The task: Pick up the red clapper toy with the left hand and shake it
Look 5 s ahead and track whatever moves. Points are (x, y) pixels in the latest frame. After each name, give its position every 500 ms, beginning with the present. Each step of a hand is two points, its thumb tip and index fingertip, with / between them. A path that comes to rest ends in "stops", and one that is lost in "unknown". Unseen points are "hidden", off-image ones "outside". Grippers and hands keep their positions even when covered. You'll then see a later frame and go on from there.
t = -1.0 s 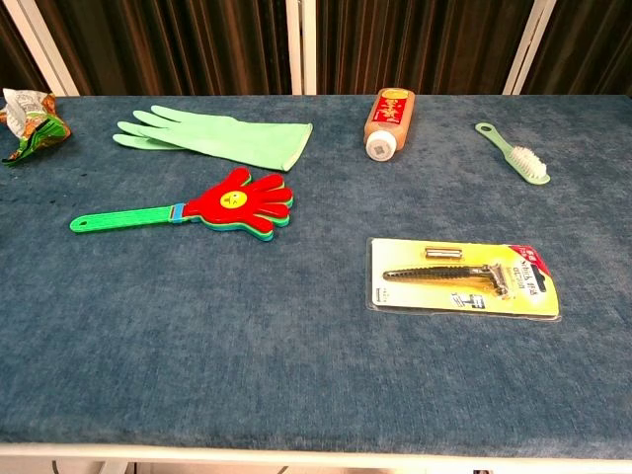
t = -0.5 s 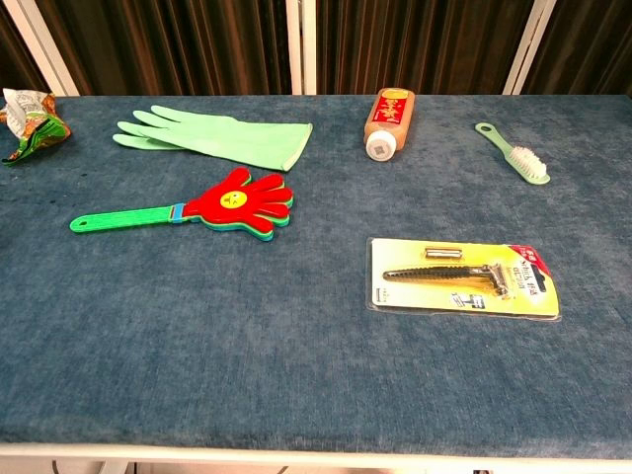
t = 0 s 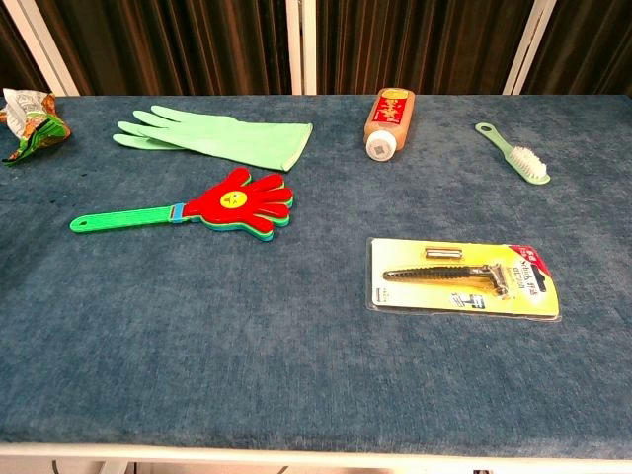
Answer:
red hand-shaped clapper toy with green handle: (203, 207) (203, 207) (203, 207) (203, 207) (203, 207) (202, 203) (199, 192) (187, 165) (172, 118) (170, 92) (81, 48)
left robot hand: outside (57, 246)/(92, 151) (122, 244)/(146, 172) (153, 241)/(169, 185) (175, 234)/(183, 194) (178, 226)/(175, 197) (174, 209)/(165, 183) (161, 191)/(154, 160) (157, 180)/(158, 161) (153, 164)/(146, 136) (100, 77)/(107, 59)

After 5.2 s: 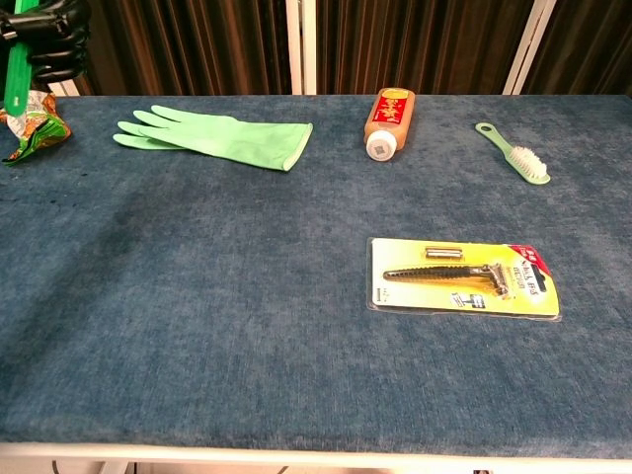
red hand-shaped clapper toy with green handle: (22, 25) (127, 82) (75, 74) (85, 84) (179, 144) (157, 105) (51, 19) (111, 78) (174, 193) (182, 162) (196, 215)
left robot hand: (65, 23)/(84, 14) (94, 123)/(106, 100) (78, 69)/(95, 64) (88, 81)/(102, 73) (127, 171)/(130, 146) (118, 126)/(119, 108) (61, 19)/(62, 27) (104, 114)/(115, 99) (121, 207)/(131, 186) (142, 184)/(143, 150) (150, 172)/(174, 96)

